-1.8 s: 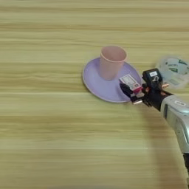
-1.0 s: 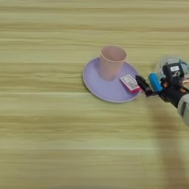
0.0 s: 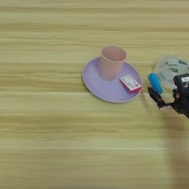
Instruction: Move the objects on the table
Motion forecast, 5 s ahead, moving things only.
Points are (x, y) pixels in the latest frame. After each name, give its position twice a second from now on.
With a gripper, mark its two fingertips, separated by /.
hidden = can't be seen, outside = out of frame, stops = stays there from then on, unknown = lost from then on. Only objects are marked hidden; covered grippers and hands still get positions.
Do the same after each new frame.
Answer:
blue rectangular eraser: (155, 84) (155, 84) (155, 84) (155, 84) (154, 84) (153, 84) (153, 79) (152, 73) (148, 74) (142, 78) (130, 81)
black robot gripper: (148, 87)/(175, 80) (144, 94)/(169, 87) (141, 94)/(167, 87) (140, 91)/(164, 84) (142, 90)/(160, 86) (144, 89)/(157, 88) (147, 85)/(157, 84) (150, 81)/(158, 79) (148, 83)/(155, 80) (142, 88)/(150, 84) (131, 91)/(139, 87)

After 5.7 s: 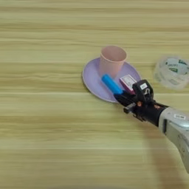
blue rectangular eraser: (113, 85) (110, 84) (107, 84) stops
clear tape roll: (174, 72) (174, 72) (174, 72) (174, 72) (174, 72) (174, 72) (173, 72) (172, 73) (170, 74) (164, 76) (162, 78)
black robot gripper: (114, 94)/(122, 90) (112, 94)/(123, 88) (112, 93)/(128, 84) (127, 84)/(151, 75) (162, 67)/(188, 62) outside outside outside (167, 64)/(188, 61) (160, 67)/(188, 62) (160, 69)/(188, 64)

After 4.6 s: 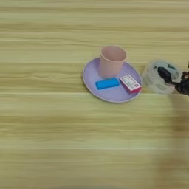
black robot gripper: (159, 67)/(188, 62) (161, 69)/(188, 65) (156, 66)/(187, 65) (148, 63)/(178, 61) (131, 67)/(158, 61) (117, 73)/(142, 63) (109, 71)/(133, 61) (106, 69)/(129, 59) (102, 66)/(126, 57) (100, 64)/(125, 56) (98, 62)/(123, 55)

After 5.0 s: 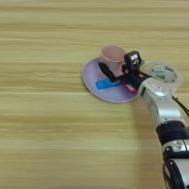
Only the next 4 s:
pink plastic cup: (113, 62) (112, 62) (107, 60) (95, 56) (78, 72) (73, 78) (73, 77) (76, 74) (76, 74)
black robot gripper: (98, 62)/(123, 55) (99, 61)/(123, 54) (94, 59)/(118, 53) (82, 57)/(108, 49) (65, 73)/(90, 63) (61, 83)/(84, 71) (62, 86)/(85, 73) (68, 84)/(89, 71) (76, 84)/(97, 70)

